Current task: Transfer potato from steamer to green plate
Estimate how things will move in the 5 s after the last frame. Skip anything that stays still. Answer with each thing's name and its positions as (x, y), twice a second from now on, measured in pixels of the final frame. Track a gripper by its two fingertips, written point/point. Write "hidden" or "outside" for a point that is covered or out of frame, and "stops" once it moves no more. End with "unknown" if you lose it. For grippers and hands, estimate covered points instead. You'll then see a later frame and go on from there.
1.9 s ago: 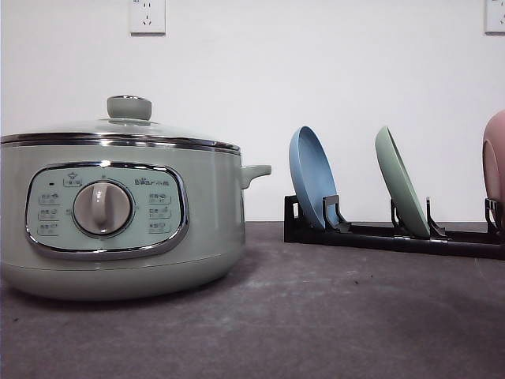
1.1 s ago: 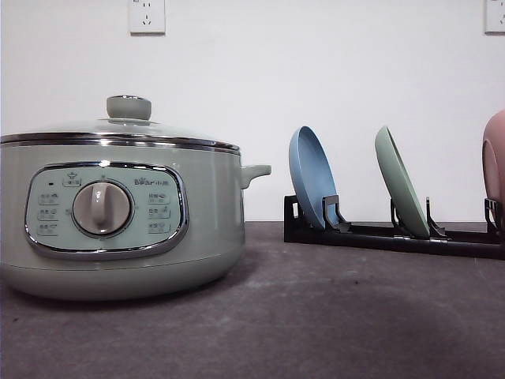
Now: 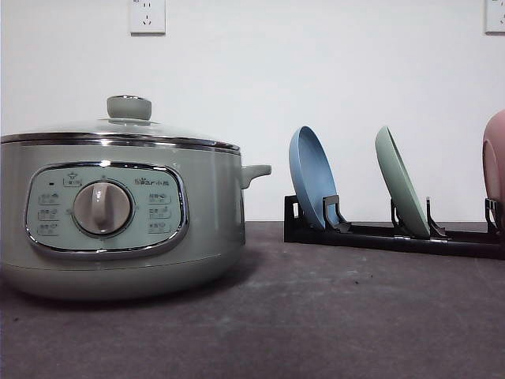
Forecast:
green plate: (402, 182) (402, 182) (402, 182) (402, 182) (402, 182) (402, 182) (401, 182) (401, 116) (406, 45) (412, 83) (403, 180)
robot's right gripper: outside outside outside (381, 9)/(416, 31) (360, 102)/(391, 117) (366, 140)/(381, 147) (369, 142)/(369, 142) (371, 64)/(371, 64) outside (367, 34)/(367, 34) (355, 171)/(355, 171)

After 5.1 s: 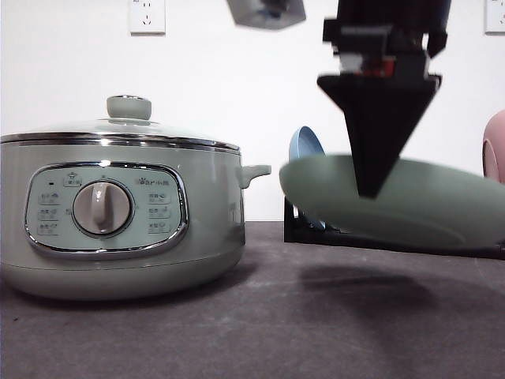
green plate: (401, 202) (391, 276) (391, 296) (391, 304) stops
robot's left gripper: outside outside outside outside outside outside outside (128, 67)/(166, 48) (143, 134)/(182, 124) (150, 147)/(179, 139) (162, 142)/(163, 142)
robot's right gripper: (352, 190)/(353, 190) (353, 299)/(353, 298) outside/(374, 351) (305, 190)/(330, 180) outside outside outside outside outside outside outside

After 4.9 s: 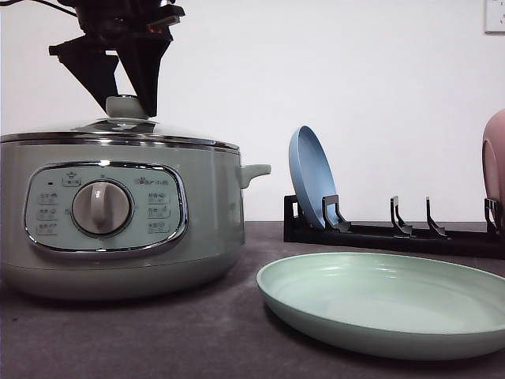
glass steamer lid: (122, 130) (115, 119) (74, 75) (22, 61) (14, 67) (12, 69) (12, 69) (12, 67) (13, 67) (18, 61) (26, 53)
robot's left gripper: (160, 143)/(166, 141) (161, 141)/(161, 141) (108, 75)/(108, 75) (1, 55)/(1, 55) outside outside outside outside outside outside (1, 54)/(1, 54)
robot's right gripper: outside outside outside outside outside/(215, 27) (97, 81)/(143, 110) (84, 161)/(137, 175) (75, 205)/(131, 213) (93, 220)/(119, 223) (114, 156)/(131, 160) (204, 5)/(218, 14)

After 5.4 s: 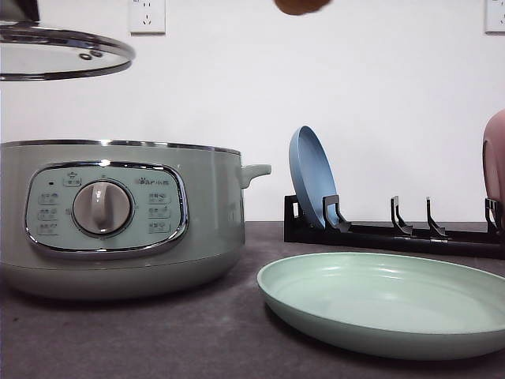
glass steamer lid: (32, 47) (66, 39) (83, 35) (91, 33) (93, 35) (104, 59) (122, 113) (118, 115) (121, 123) (124, 127) (123, 129)
orange-brown potato: (302, 2) (379, 73) (389, 180) (384, 260) (381, 275) stops
robot's left gripper: (46, 50)/(46, 50) (94, 42)/(94, 42) (118, 36)/(118, 36) (121, 35)/(121, 35) (123, 34)/(123, 34) (145, 72)/(145, 72) (163, 117)/(164, 117) (159, 122)/(160, 122) (164, 132)/(164, 132) (165, 139)/(165, 139) (161, 142)/(161, 142)
robot's right gripper: outside/(290, 4) (349, 78)/(363, 84) (349, 209)/(364, 214) (338, 276)/(369, 283) (331, 269)/(380, 280) (337, 103)/(380, 123) (369, 21)/(412, 47) stops

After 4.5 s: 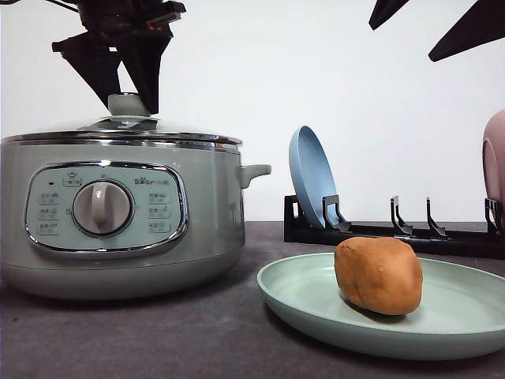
robot's left gripper: (165, 139)/(165, 139) (161, 142)/(161, 142) (141, 146)/(177, 140) (135, 46)/(171, 29) outside outside outside outside outside outside outside
robot's right gripper: (371, 21)/(415, 47) (372, 21)/(415, 47) (371, 21)/(414, 47) (367, 22)/(408, 56) outside/(407, 63) (392, 33)/(392, 33) (387, 29)/(387, 29) stops

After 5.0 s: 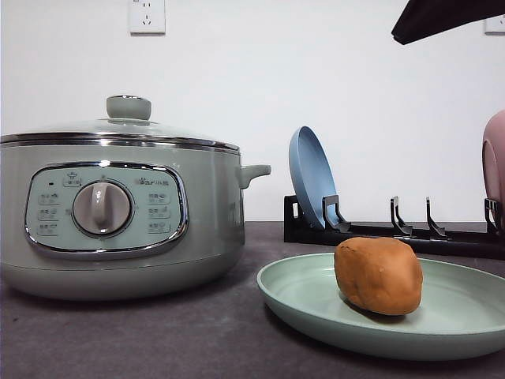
robot's right gripper: (386, 29)/(386, 29) (386, 28)/(386, 28) (386, 28)/(386, 28) (402, 19)/(402, 19) outside outside outside stops

